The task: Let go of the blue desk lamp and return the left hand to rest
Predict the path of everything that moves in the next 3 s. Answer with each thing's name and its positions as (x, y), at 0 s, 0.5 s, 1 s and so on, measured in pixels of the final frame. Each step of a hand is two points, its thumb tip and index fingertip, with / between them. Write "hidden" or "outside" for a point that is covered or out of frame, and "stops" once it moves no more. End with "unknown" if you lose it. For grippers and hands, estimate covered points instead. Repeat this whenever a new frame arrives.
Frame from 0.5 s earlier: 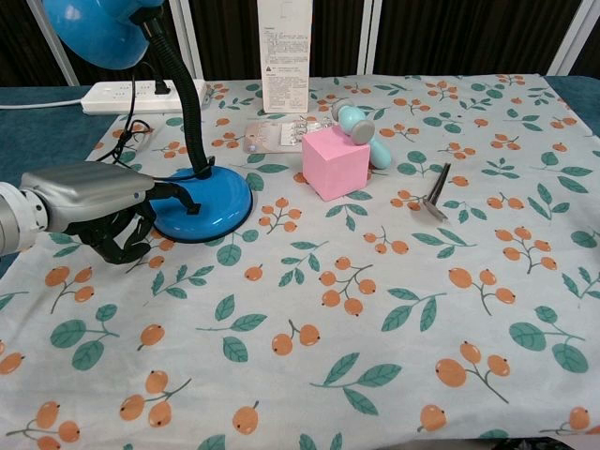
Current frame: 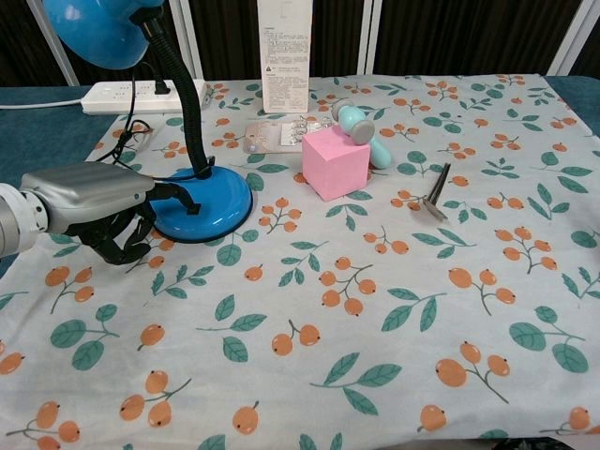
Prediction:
left hand: (149, 247)/(195, 210) (150, 247)/(195, 211) (151, 250)/(196, 212) (153, 254)/(197, 213) (132, 235)/(179, 177) (97, 207)/(153, 124) outside

